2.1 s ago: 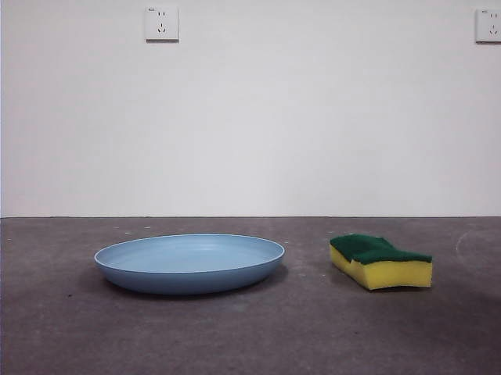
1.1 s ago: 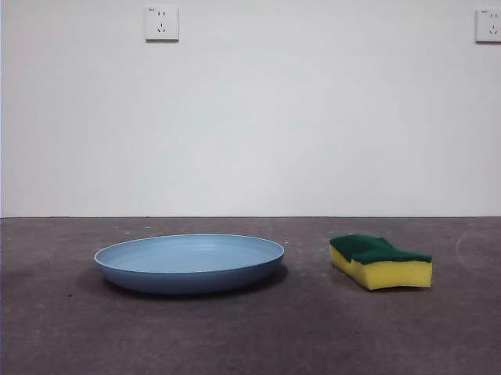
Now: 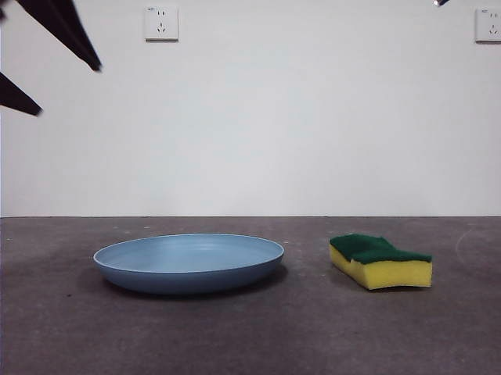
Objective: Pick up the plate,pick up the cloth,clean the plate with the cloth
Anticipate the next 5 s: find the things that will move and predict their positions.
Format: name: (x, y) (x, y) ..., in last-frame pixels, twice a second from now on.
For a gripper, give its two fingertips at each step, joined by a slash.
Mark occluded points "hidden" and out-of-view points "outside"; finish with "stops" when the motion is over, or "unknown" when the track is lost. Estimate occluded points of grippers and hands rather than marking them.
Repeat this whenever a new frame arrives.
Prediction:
blue plate: (189, 263) (189, 263) (189, 263) (187, 256) (155, 142) (147, 139) (145, 141) (147, 141) (185, 160) (257, 199) (252, 230)
yellow and green sponge: (380, 262) (380, 262) (380, 262) (380, 262) (380, 262) (381, 262) (382, 263) (380, 264) (348, 233) (284, 171) (282, 224)
left gripper: (39, 112)/(99, 70) (71, 236)/(135, 220) (97, 260)/(127, 256) (111, 233)/(120, 235) (80, 111)/(87, 113) (74, 105)/(80, 107) (72, 106)/(78, 109) (74, 107)/(80, 109) (108, 131)/(114, 133) (172, 177)/(178, 179) (171, 189)/(177, 191)
right gripper: (437, 5)/(499, 53) (438, 8)/(499, 58) (438, 8)/(499, 58) (428, 6)/(499, 63) (346, 112)/(422, 129) (336, 238)/(407, 237) (358, 257)/(409, 251) (368, 259)/(388, 251) (343, 226)/(351, 221) (283, 161)/(290, 158) (278, 216)/(286, 211)

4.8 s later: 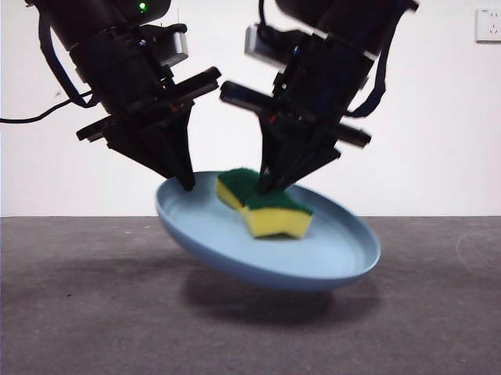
blue plate: (268, 230) (234, 230) (251, 227) (261, 218) (253, 226) (251, 223) (232, 219) (193, 247) (192, 260) (191, 264) (191, 264)
yellow and green sponge: (263, 204) (303, 248) (282, 209) (215, 209) (324, 238) (292, 238) (283, 219) (305, 92) (360, 83) (377, 158) (380, 244)
left gripper: (184, 187)/(190, 189) (155, 191)/(161, 193) (165, 190)/(171, 193) (179, 181)/(185, 183) (168, 183)/(175, 186) (168, 182)/(175, 185) (154, 187)/(160, 189) (122, 216)/(130, 219) (104, 231)/(141, 233) (93, 112)/(146, 104) (83, 64)/(140, 53)
right gripper: (261, 196)/(269, 192) (297, 238)/(305, 233) (278, 202)/(286, 198) (209, 201)/(218, 196) (322, 229)/(330, 224) (293, 232)/(301, 227) (286, 210)/(294, 206) (306, 83)/(314, 79) (359, 73)/(366, 69) (374, 150)/(381, 146) (378, 237)/(386, 232)

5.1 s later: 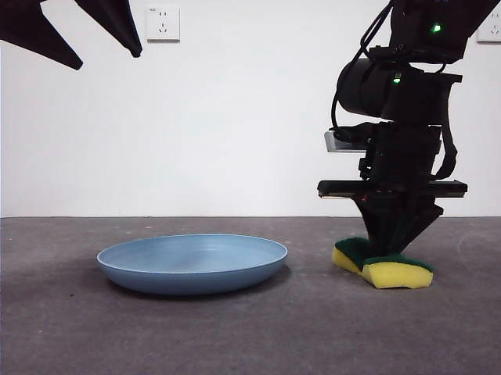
left gripper: (80, 67)/(137, 56) (78, 69)/(135, 57) (89, 67)/(117, 62) (78, 69)/(82, 66) (37, 122)/(41, 119) outside outside outside outside outside outside
right gripper: (380, 257)/(388, 252) (367, 223)/(400, 222) (350, 151)/(369, 152) (364, 88)/(368, 91) (404, 120)/(407, 125) (413, 127)/(416, 133) (413, 127)/(416, 133) (413, 127)/(416, 133) (413, 127)/(416, 133) outside outside

